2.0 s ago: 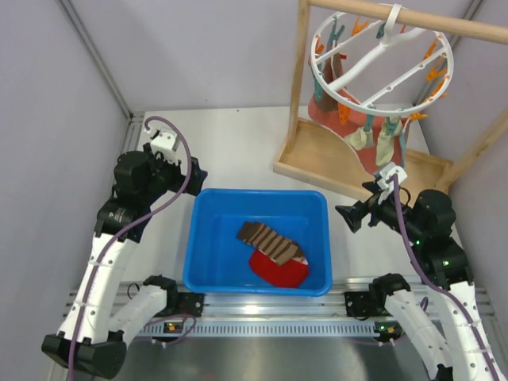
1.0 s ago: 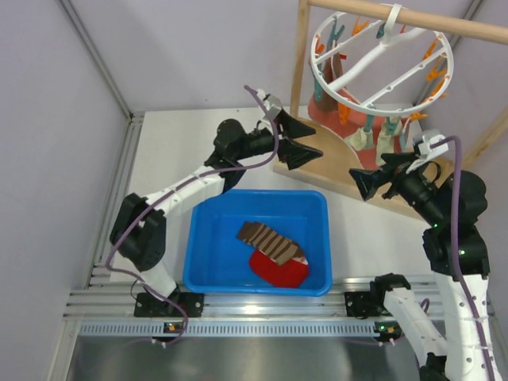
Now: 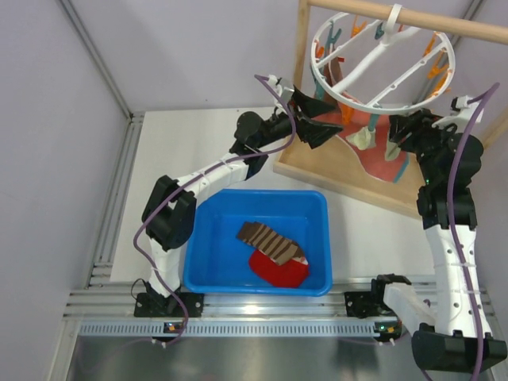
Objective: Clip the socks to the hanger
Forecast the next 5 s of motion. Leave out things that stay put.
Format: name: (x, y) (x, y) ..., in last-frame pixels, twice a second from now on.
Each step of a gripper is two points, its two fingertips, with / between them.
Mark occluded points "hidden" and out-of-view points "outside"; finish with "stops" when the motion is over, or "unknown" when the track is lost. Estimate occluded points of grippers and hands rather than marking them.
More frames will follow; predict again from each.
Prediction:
robot's left gripper: (334, 106)/(342, 126) (337, 104)/(346, 124) (339, 104)/(348, 126) (346, 109)/(354, 132) (350, 113)/(359, 136) (352, 112)/(361, 136) (352, 112)/(361, 135) (354, 122)/(362, 146) (361, 123)/(375, 150) (365, 121)/(376, 141) (374, 121)/(379, 129)
robot's right gripper: (394, 114)/(411, 118) (419, 108)/(434, 113) (420, 110)/(442, 116) (415, 127)/(442, 125) (388, 136)/(403, 134) (373, 123)/(387, 121) (388, 114)/(394, 114) (381, 115)/(381, 115) (381, 117)/(381, 117) (380, 120)/(380, 120) (378, 120)/(378, 120)

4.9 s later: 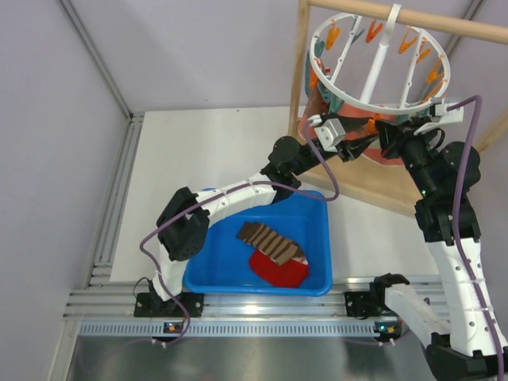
brown striped sock: (271, 242) (271, 242) (271, 242) (271, 242) (271, 242) (271, 242) (271, 242) (271, 242) (269, 239) (269, 227) (278, 221)
robot's left gripper: (372, 118)/(380, 132) (373, 120)/(376, 125) (373, 121)/(376, 126) (372, 120)/(376, 127) (335, 149)/(344, 174) (260, 208)/(263, 232) (237, 225)/(251, 234) (244, 232)/(257, 232) (252, 232)/(254, 232) (262, 210)/(262, 210) (275, 205)/(275, 205)
robot's right gripper: (378, 120)/(378, 120) (371, 127)/(391, 123) (362, 120)/(380, 115) (371, 114)/(372, 114) (371, 113)/(372, 113) (373, 115)/(374, 115) stops

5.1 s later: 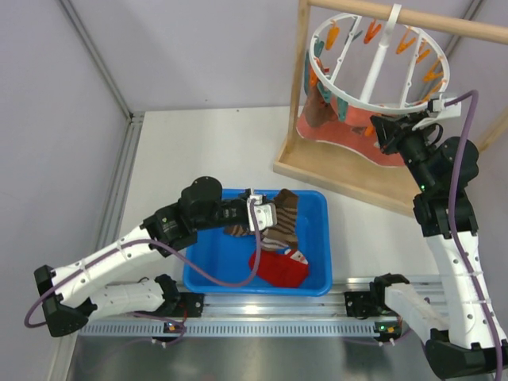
brown striped sock: (280, 220) (304, 196) (328, 173) (336, 166) (340, 162) (344, 158) (352, 160) (374, 159) (373, 158) (375, 156) (369, 156)
robot's left gripper: (282, 204)/(282, 204) (318, 177)/(318, 177) (338, 148)/(338, 148) (347, 144)/(347, 144) (350, 139)/(350, 139) (356, 134)/(356, 134) (355, 128)/(359, 149) (288, 146)/(302, 172) (294, 158)/(307, 178) (344, 116)/(355, 132) (358, 117)/(361, 124)
robot's right gripper: (376, 115)/(377, 115) (374, 113)/(375, 113) (374, 112)/(375, 112) (373, 113)/(374, 113) (371, 114)/(372, 114) (367, 115)/(375, 114) (367, 116)/(382, 115) (376, 113)/(394, 113) (378, 118)/(399, 115) (386, 130)/(409, 126) (379, 130)/(397, 127)

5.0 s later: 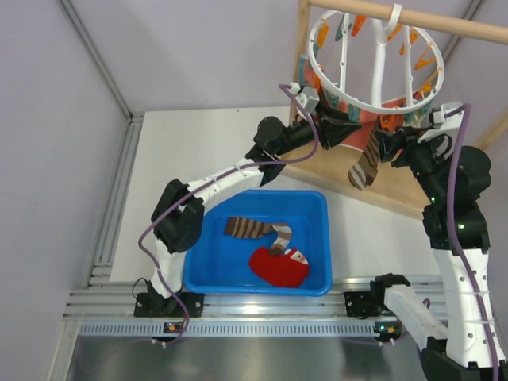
brown striped sock: (368, 156) (383, 158) (381, 157) (381, 160) (377, 157) (380, 160) (382, 160) (383, 163) (384, 159) stops
robot's left gripper: (358, 117)/(361, 124) (361, 118)/(366, 124) (360, 117)/(365, 124) (359, 120)/(364, 127) (363, 135)/(371, 149) (362, 119)/(373, 133) (364, 117)/(372, 127) (363, 123)/(368, 128) stops
robot's right gripper: (379, 130)/(396, 127) (375, 125)/(384, 124) (373, 115)/(381, 115) (369, 113)/(372, 114) (370, 113)/(371, 113) (369, 114)/(370, 114) (370, 113)/(370, 113) (367, 112)/(367, 112) (362, 116)/(376, 115) (355, 117)/(372, 113) (352, 115)/(365, 113)

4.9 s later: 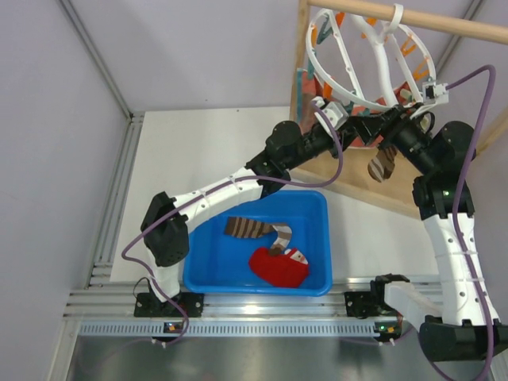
brown striped sock: (260, 232) (260, 232) (260, 232) (260, 232) (260, 232) (260, 232) (263, 232) (263, 200) (295, 181) (324, 163) (334, 149)
robot's left gripper: (361, 124)/(365, 128) (362, 125)/(365, 130) (328, 147)/(337, 166) (236, 203)/(252, 208) (226, 232)/(243, 233) (235, 228)/(251, 229) (245, 229)/(247, 229) (255, 199)/(255, 199) (291, 176)/(291, 176) (328, 139)/(328, 139) (330, 139)/(330, 139)
robot's right gripper: (351, 116)/(365, 114) (359, 112)/(361, 111) (362, 110)/(363, 110) (364, 111)/(365, 111) (365, 111)/(366, 111) (366, 111)/(367, 111) (367, 112)/(368, 112) (368, 112)/(369, 112) (366, 112)/(367, 112) stops

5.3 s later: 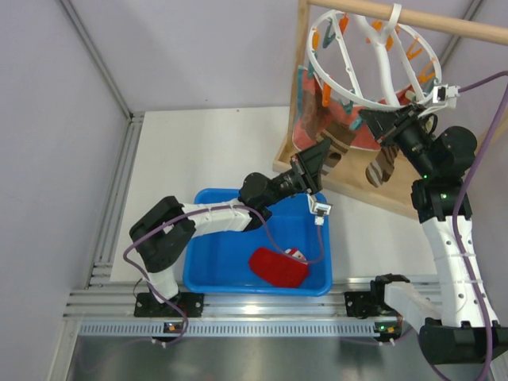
brown striped sock: (383, 161) (383, 162) (383, 162) (382, 162) (382, 161) (385, 159) (389, 153) stops
brown striped sock: (333, 147) (335, 147) (337, 148) (339, 147) (341, 146) (344, 148) (376, 153) (369, 156) (362, 158) stops
robot's left gripper: (330, 140)/(330, 140) (331, 142)/(331, 142) (334, 140)/(334, 140) (336, 136)/(336, 136) (340, 134)/(340, 134) (341, 139)/(343, 142) (310, 152)/(315, 166) (315, 137)/(326, 158) (346, 124)/(358, 138) (354, 108)/(362, 115) (355, 114)/(358, 118)
robot's right gripper: (363, 110)/(364, 110) (362, 110)/(362, 110) (361, 110)/(362, 110) (360, 111)/(361, 111) (356, 111)/(361, 112) (356, 112)/(364, 113) (375, 113)/(386, 115) (376, 115)/(396, 115) (372, 126)/(403, 119) (366, 132)/(394, 121) (370, 121)/(379, 118)

